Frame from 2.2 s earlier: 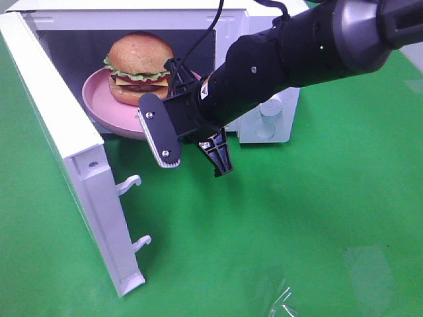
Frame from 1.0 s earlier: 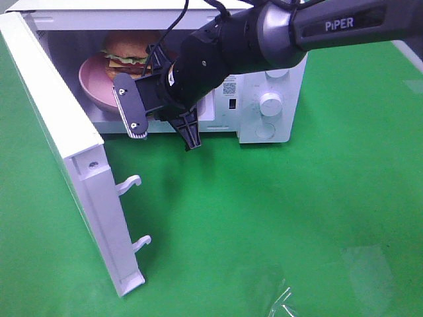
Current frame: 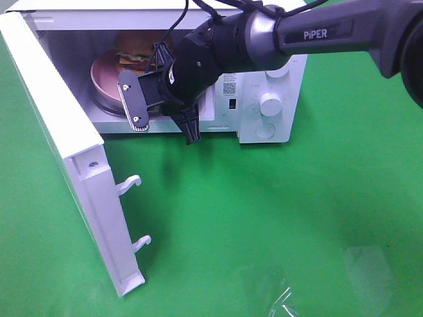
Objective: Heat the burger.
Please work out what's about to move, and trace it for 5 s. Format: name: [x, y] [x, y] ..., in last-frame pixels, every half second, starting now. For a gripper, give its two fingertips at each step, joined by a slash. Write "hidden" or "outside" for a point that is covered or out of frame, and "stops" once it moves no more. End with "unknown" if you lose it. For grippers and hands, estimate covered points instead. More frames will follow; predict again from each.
pink plate: [144, 77] [143, 85] stops
burger: [143, 51] [140, 59] [140, 62] stops
right gripper: [165, 91]/[167, 98] [164, 96]/[165, 103] [162, 92]/[166, 109] [162, 89]/[167, 111] [163, 86]/[168, 110] [176, 102]/[182, 131] [188, 110]/[193, 142] [207, 114]/[206, 147] [231, 118]/[218, 149] [297, 136]/[280, 162] [356, 135]/[329, 166]

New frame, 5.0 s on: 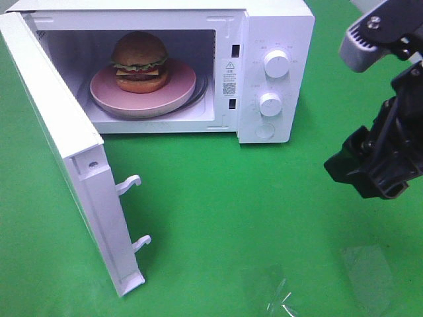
right gripper: [356, 135]/[329, 166] [413, 132]/[382, 162] outside outside outside outside outside outside outside outside outside

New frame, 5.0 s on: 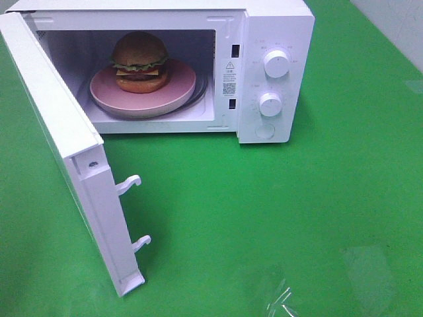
white microwave door: [69, 145] [69, 145] [69, 145] [69, 145] [69, 145] [78, 141] [98, 129] [118, 110] [128, 94] [132, 85] [133, 81]
left gripper: outside outside outside outside outside [57, 132]/[59, 137] [77, 122]/[80, 127] [117, 103]/[120, 108] [151, 85]/[154, 89] [177, 71]/[180, 74] [196, 65]/[200, 69]

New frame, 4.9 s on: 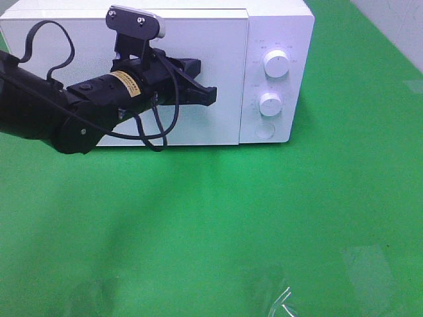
left gripper: [196, 63]/[200, 67] [199, 79]/[203, 82] [187, 121]/[192, 125] [154, 148]/[159, 153] [42, 112]/[46, 116] outside outside outside outside outside outside

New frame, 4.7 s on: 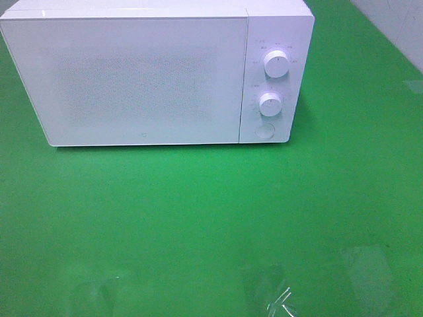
right gripper: outside outside outside outside outside [418, 57]/[394, 58] [389, 90]/[360, 91] [353, 132]/[322, 127] [325, 120]/[294, 116] [297, 105]/[267, 103] [290, 104]/[260, 103]

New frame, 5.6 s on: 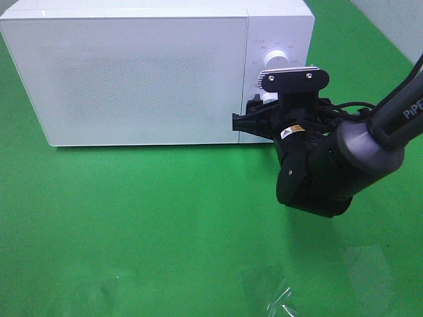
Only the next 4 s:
right gripper: [283, 104]/[253, 104] [282, 105]/[255, 105] [282, 106]/[257, 106] [281, 106]/[259, 107] [277, 113]/[264, 99] [270, 116]/[270, 94] [267, 116]/[273, 94] [266, 116]/[273, 94] [267, 120]/[274, 91]

